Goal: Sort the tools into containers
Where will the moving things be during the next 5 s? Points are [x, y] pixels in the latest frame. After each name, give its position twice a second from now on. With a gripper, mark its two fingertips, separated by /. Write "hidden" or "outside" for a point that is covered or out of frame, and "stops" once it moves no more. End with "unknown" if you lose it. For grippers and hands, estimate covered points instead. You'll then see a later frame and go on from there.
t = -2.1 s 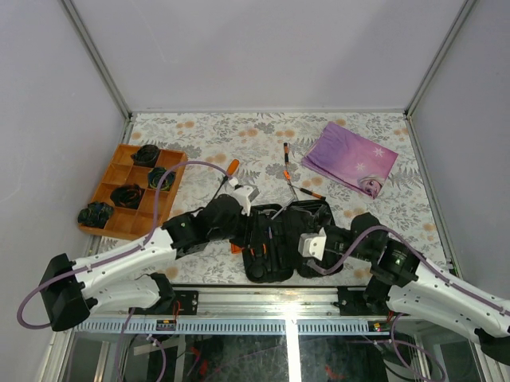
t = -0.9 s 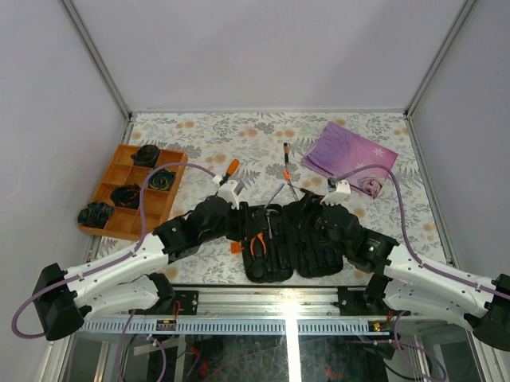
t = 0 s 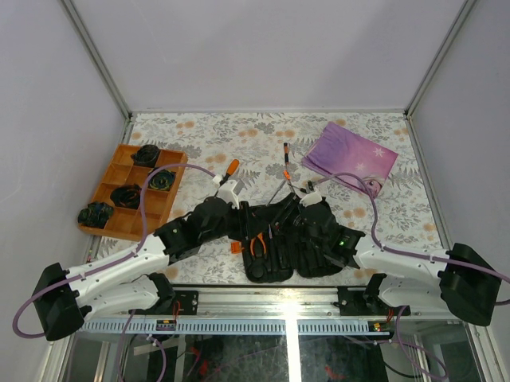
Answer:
bit driver with black and orange handle: [265, 208] [266, 207] [278, 210] [274, 222] [261, 235] [258, 234] [256, 231] [255, 229] [260, 226] [277, 224] [299, 226]
robot's left gripper: [257, 226]/[264, 227] [258, 226]/[265, 228] [251, 223]/[269, 227] [246, 220]/[265, 223] [251, 216]/[265, 217] [259, 216]/[260, 216] [258, 214]/[259, 214] [256, 212]/[257, 212] [249, 212]/[259, 212] [241, 214]/[257, 213] [238, 221]/[256, 219]
robot's right gripper: [257, 210]/[261, 214] [258, 210]/[260, 212] [276, 210]/[280, 212] [274, 229]/[279, 228] [258, 244]/[262, 241] [257, 241]/[260, 239] [254, 242]/[263, 235] [253, 245]/[259, 241] [257, 243]/[262, 240] [274, 235]/[281, 233] [294, 234]/[302, 233]

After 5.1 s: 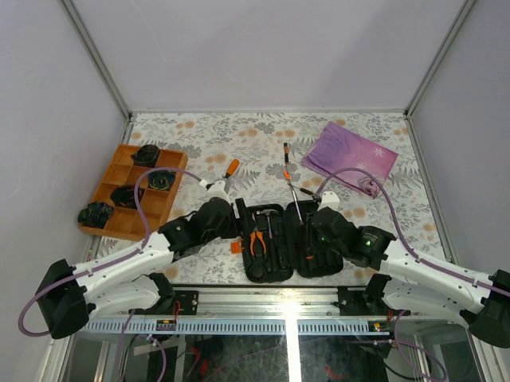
black tool case: [291, 241] [291, 241] [291, 241] [291, 241] [291, 241] [291, 241] [290, 241] [283, 241] [266, 239] stops
bit driver with black and orange handle: [302, 226] [302, 232] [303, 238] [303, 243] [301, 244] [300, 245] [300, 245] [292, 245] [276, 244] stops
robot's left gripper: [236, 224]/[255, 223] [233, 232]/[252, 230] [233, 234]/[252, 233] [233, 234]/[252, 232] [233, 234]/[252, 233] [228, 229]/[246, 227] [227, 230]/[245, 227] [226, 229]/[244, 227] [229, 227]/[246, 225] [247, 242]/[262, 241] [250, 247]/[264, 246]
robot's right gripper: [300, 238]/[308, 237] [302, 248]/[310, 248] [301, 253]/[309, 253] [300, 254]/[310, 254] [299, 252]/[308, 252] [327, 246]/[336, 246] [334, 233]/[351, 236] [316, 244]/[329, 247] [310, 241]/[322, 243] [315, 232]/[325, 233] [307, 243]/[314, 245]

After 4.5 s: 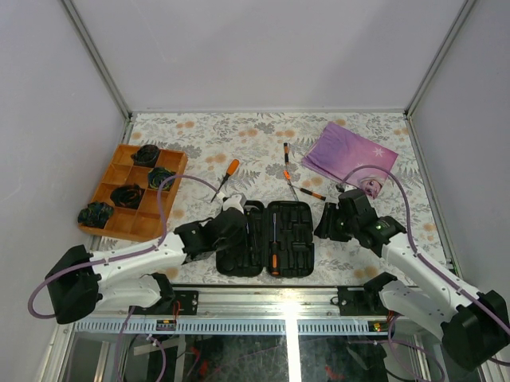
robot's left gripper: [248, 243]/[263, 242] [250, 247]/[264, 246] [261, 252]/[272, 252] [269, 254]/[278, 254] [270, 257]/[277, 258] [266, 263]/[272, 264] stops
robot's right gripper: [315, 232]/[325, 233] [307, 244]/[313, 245] [312, 230]/[320, 231] [307, 228]/[313, 229] [305, 228]/[310, 229] [283, 222]/[288, 222] [274, 218]/[277, 218] stops

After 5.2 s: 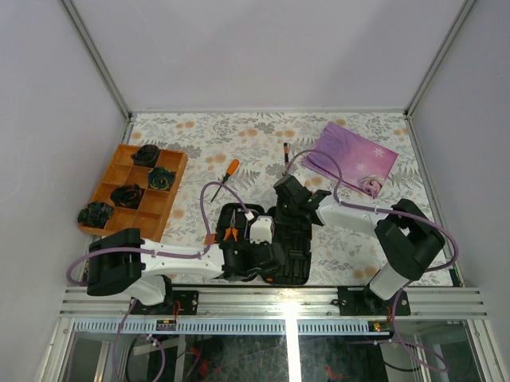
robot's right gripper: [275, 220]/[275, 220] [276, 217]/[276, 217] [287, 220]/[287, 220] [277, 214]/[279, 214] [274, 222]/[277, 222] [274, 223]/[275, 223] [274, 221]/[274, 221] stops

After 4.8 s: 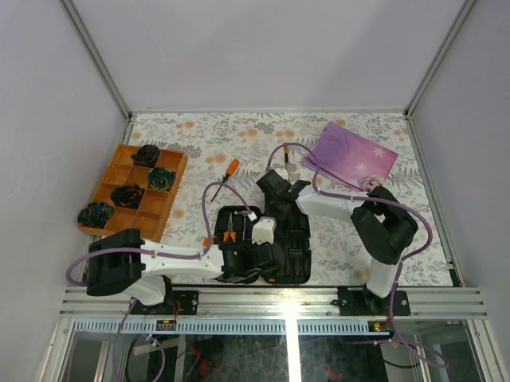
large orange-handled screwdriver: [225, 180] [225, 180] [225, 180] [225, 180] [225, 180] [225, 180] [225, 180] [225, 180] [225, 180] [226, 171] [231, 168]
robot's left gripper: [268, 265]/[273, 266] [258, 267]/[270, 270] [241, 249]/[255, 249] [211, 239]/[226, 235] [210, 242]/[224, 238] [208, 210]/[224, 205] [206, 172]/[223, 168] [215, 168]/[232, 168] [221, 171]/[232, 172] [225, 172]/[230, 172] [226, 149]/[232, 148]
robot's right gripper: [272, 220]/[272, 220] [272, 221]/[272, 221] [283, 218]/[287, 218] [306, 239]/[314, 240] [307, 235]/[308, 235] [302, 217]/[311, 216] [308, 223]/[321, 221] [307, 233]/[320, 230] [305, 236]/[318, 234] [307, 235]/[320, 233] [312, 230]/[328, 228]

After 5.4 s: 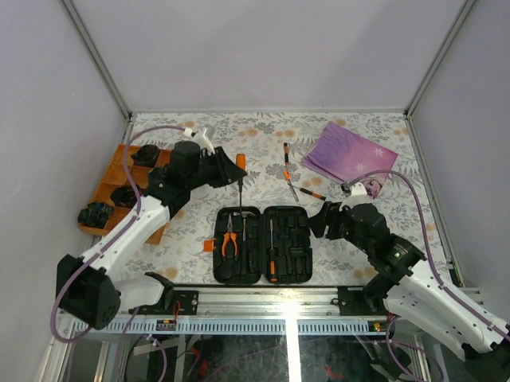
large orange-handled screwdriver: [241, 182] [261, 218] [268, 219] [270, 218] [279, 223] [284, 230] [284, 237] [283, 240] stops
robot's left gripper: [239, 172]/[244, 171] [262, 206]/[265, 205] [268, 205]/[272, 205] [267, 207]/[271, 206] [252, 205]/[265, 203] [240, 211]/[254, 209] [236, 211]/[250, 208] [235, 213]/[249, 209] [235, 218]/[247, 215] [244, 234]/[255, 232] [241, 237]/[253, 235]
robot's right gripper: [307, 220]/[321, 218] [273, 225]/[284, 219] [264, 222]/[273, 218] [265, 222]/[265, 222] [280, 220]/[281, 220] [284, 237]/[285, 237] [284, 237]/[286, 237] [280, 237]/[287, 237] [282, 233]/[286, 233] [283, 223]/[286, 223] [282, 226]/[285, 226]

